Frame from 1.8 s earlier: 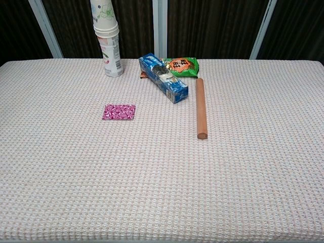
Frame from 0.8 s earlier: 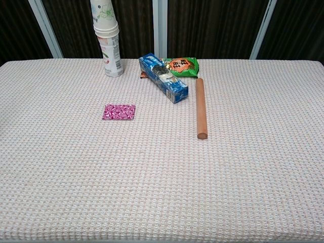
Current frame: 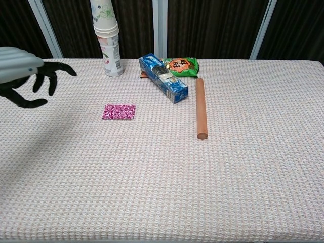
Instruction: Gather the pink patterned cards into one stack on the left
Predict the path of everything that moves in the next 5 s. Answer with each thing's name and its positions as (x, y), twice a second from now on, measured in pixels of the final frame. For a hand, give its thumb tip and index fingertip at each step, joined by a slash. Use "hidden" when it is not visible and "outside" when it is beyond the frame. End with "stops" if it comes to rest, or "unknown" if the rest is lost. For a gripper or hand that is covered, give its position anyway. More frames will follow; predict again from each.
pink patterned card: (119, 112) (119, 112) (119, 112) (117, 115) (114, 127) (112, 136) stops
pink patterned card: (119, 112) (119, 112) (119, 113) (118, 114) (117, 117) (117, 117) (117, 117) (104, 117) (82, 117) (74, 115) (73, 115)
grey and black robot hand: (47, 101)/(76, 75) (75, 110)/(100, 92) (98, 117)/(119, 106) (94, 124)/(116, 112) (90, 134)/(114, 123) (92, 134)/(116, 123) (105, 127)/(126, 115) (94, 129)/(116, 117) (70, 128)/(92, 117) (83, 118)/(99, 104) (102, 119)/(115, 101)

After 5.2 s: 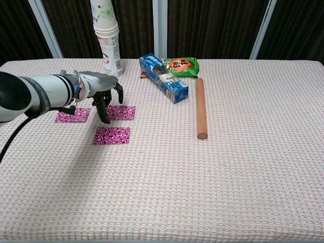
pink patterned card: (119, 112) (119, 112) (122, 113) (122, 113) (120, 109) (99, 106) (74, 116) (70, 115) (69, 113) (73, 114) (75, 114)
grey and black robot hand: (109, 123)/(121, 103) (112, 123)/(122, 105) (115, 123)/(125, 106) (115, 122)/(124, 106) (112, 117)/(121, 101) (91, 115)/(101, 99) (64, 125)/(75, 108) (59, 123)/(71, 106) (59, 121)/(72, 105) (63, 123)/(75, 106) (70, 125)/(84, 106)

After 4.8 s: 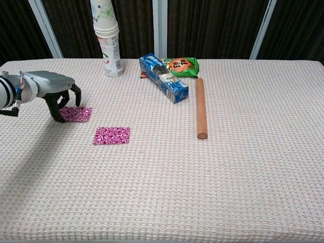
pink patterned card: (112, 136) (112, 136) (112, 136) (112, 136) (112, 136) (111, 137) (105, 121) (72, 108) (72, 111) (72, 112) (73, 115)
grey and black robot hand: (65, 122)/(77, 106) (77, 128)/(93, 107) (104, 140)/(119, 119) (107, 146)/(121, 125) (105, 148)/(118, 127) (107, 148)/(117, 129) (100, 131)/(110, 113) (66, 117)/(78, 101) (67, 120)/(77, 104) stops

